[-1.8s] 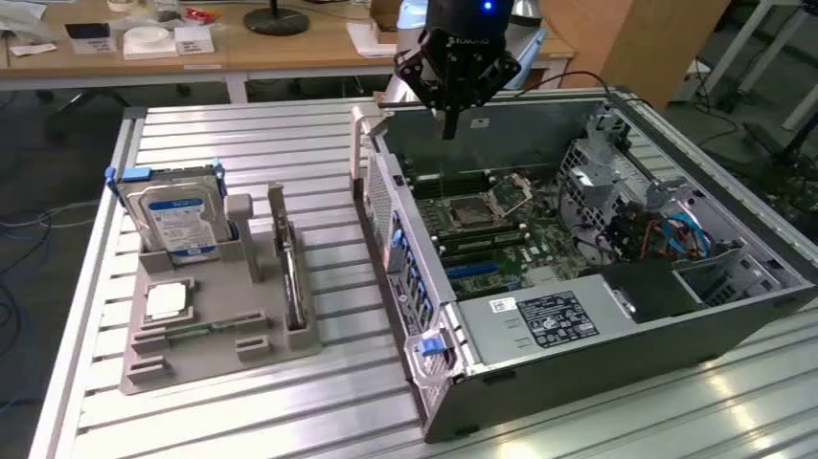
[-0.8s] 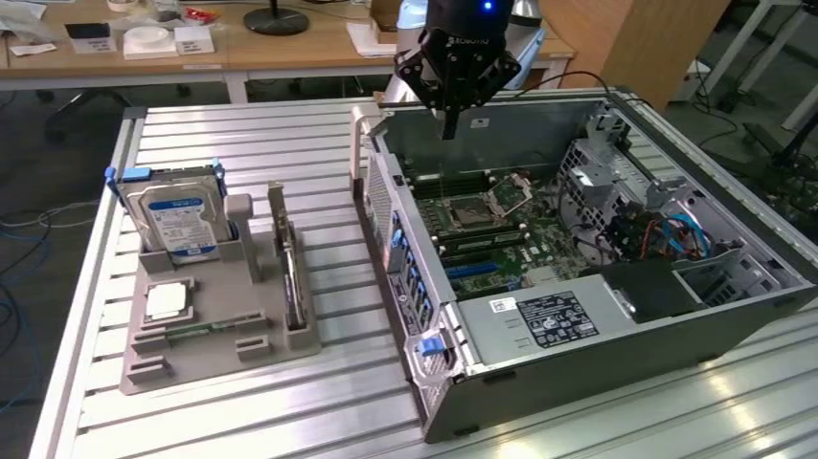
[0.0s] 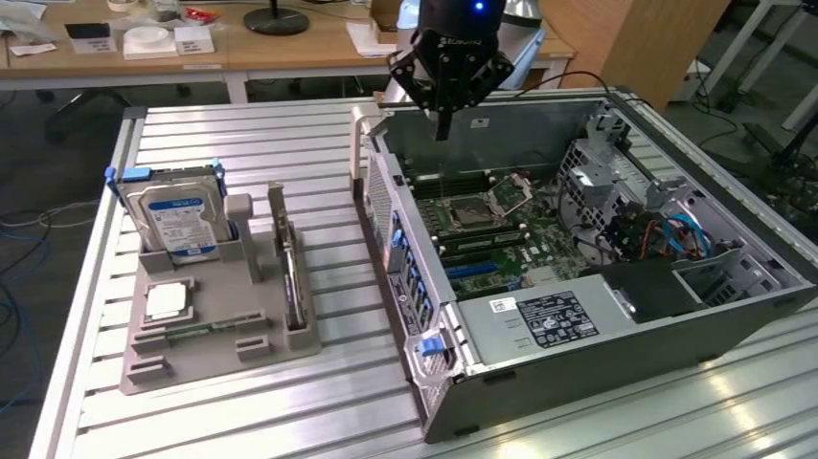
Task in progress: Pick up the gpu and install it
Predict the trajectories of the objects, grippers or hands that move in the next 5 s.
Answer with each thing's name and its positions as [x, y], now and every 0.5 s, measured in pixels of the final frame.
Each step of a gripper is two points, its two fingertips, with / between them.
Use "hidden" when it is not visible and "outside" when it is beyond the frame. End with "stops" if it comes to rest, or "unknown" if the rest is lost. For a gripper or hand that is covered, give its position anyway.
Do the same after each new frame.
gripper: [437, 136]/[437, 136] [423, 138]/[422, 138] [409, 139]/[408, 139] [396, 141]/[395, 141] [383, 142]/[382, 142] [371, 143]/[370, 144] [359, 145]/[359, 145] [347, 147]/[347, 147] [336, 149]/[335, 149] [324, 151]/[323, 151] [310, 153]/[310, 153]

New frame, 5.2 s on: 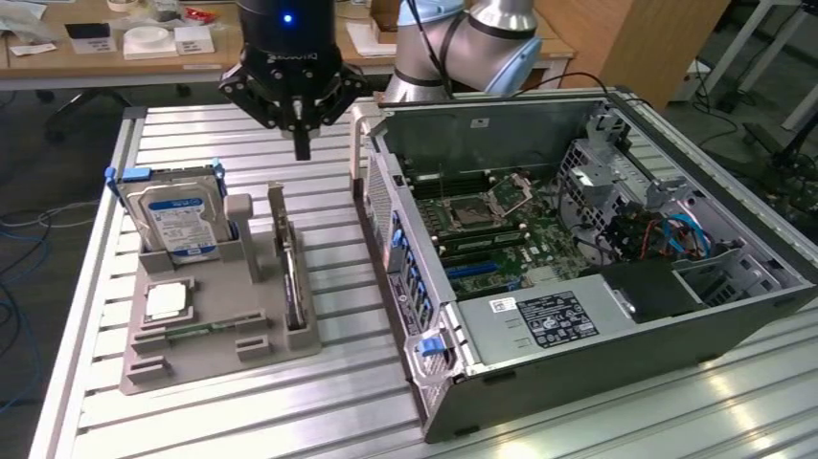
gripper: [305, 154]/[304, 154] [292, 156]/[291, 156] [279, 158]/[279, 158] [268, 160]/[267, 160] [262, 161]/[261, 161] [262, 161]/[261, 161] [262, 161]/[261, 161] [262, 161]/[261, 161] [265, 161]/[259, 162] [275, 161]/[248, 162] [283, 159]/[239, 161]

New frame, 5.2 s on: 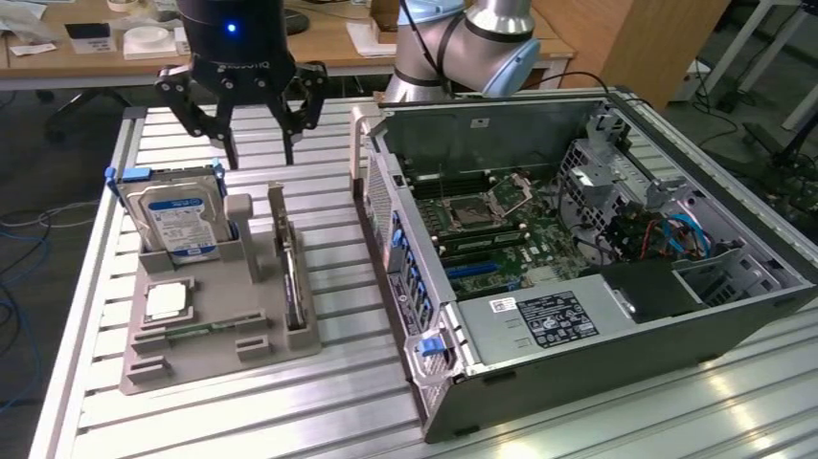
gripper: [286, 159]/[236, 161] [287, 166]/[236, 170] [288, 178]/[238, 182] [289, 184]/[239, 188] [290, 189]/[240, 193] [293, 192]/[237, 197] [294, 198]/[238, 203] [295, 204]/[240, 209] [295, 209]/[241, 216] [295, 214]/[242, 221] [296, 220]/[243, 227]

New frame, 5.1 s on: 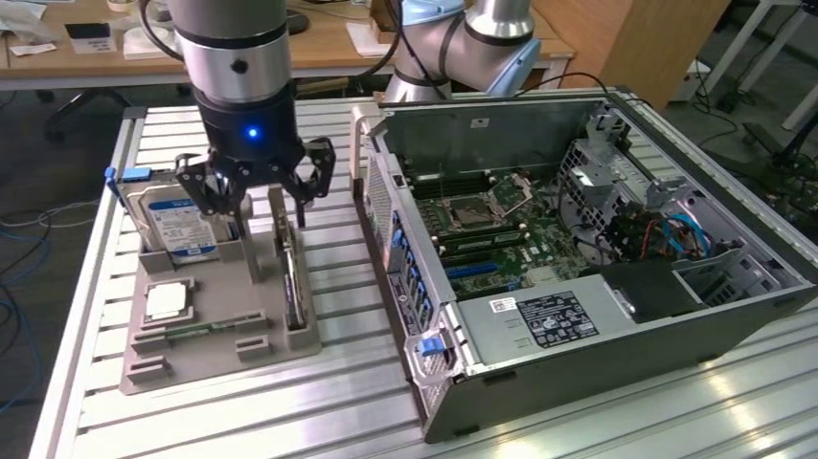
gripper: [296, 221]/[243, 229] [297, 226]/[244, 234] [300, 231]/[248, 239] [302, 237]/[250, 245] [303, 242]/[252, 249] [304, 247]/[254, 254] [305, 252]/[256, 258] [306, 256]/[257, 263] [306, 261]/[258, 267] [307, 265]/[259, 271] [308, 270]/[260, 276]

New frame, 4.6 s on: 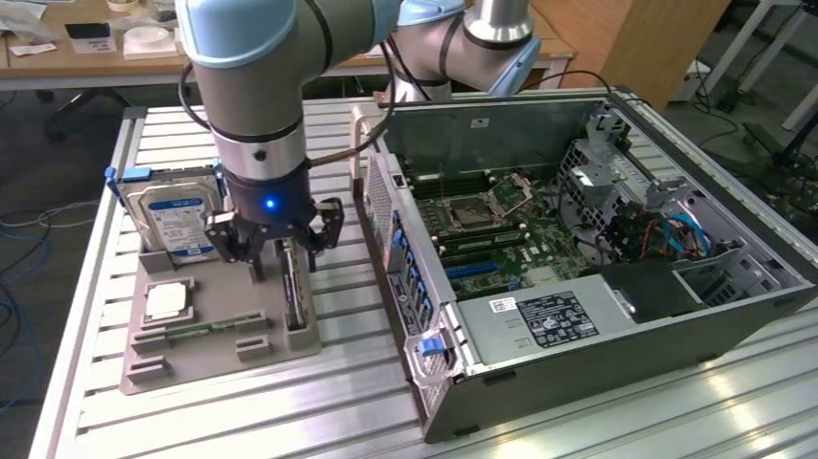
gripper: [308, 266]/[260, 272] [308, 271]/[261, 277] [308, 274]/[262, 281] [309, 278]/[263, 285] [309, 279]/[263, 285] [306, 280]/[266, 285] [301, 282]/[276, 285] [301, 282]/[277, 285] stops

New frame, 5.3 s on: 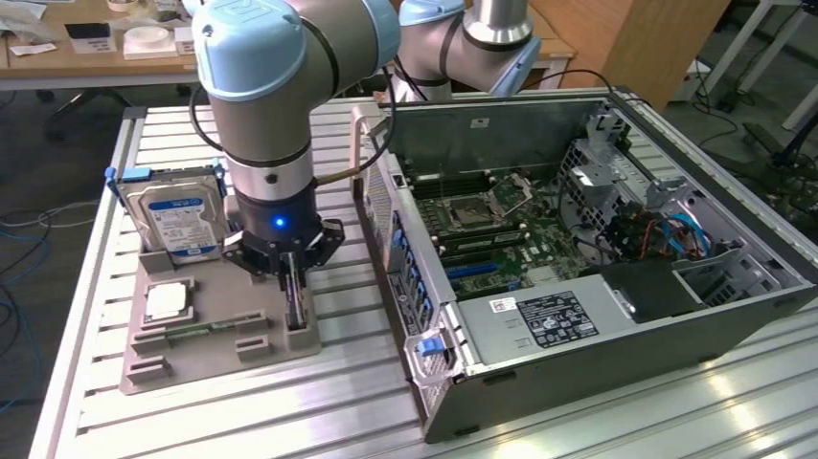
slim graphics card: [288, 263] [288, 259] [288, 256] [287, 251] [285, 245] [284, 235] [282, 223] [280, 210] [278, 196] [276, 180] [275, 167]
gripper: [298, 282]/[283, 284] [298, 282]/[283, 284] [297, 278]/[282, 281] [297, 273]/[281, 275] [296, 266]/[280, 268] [295, 258]/[279, 260] [294, 248]/[277, 250] [292, 235]/[275, 237] [291, 221]/[273, 223] [289, 206]/[270, 208] [287, 190]/[268, 192]

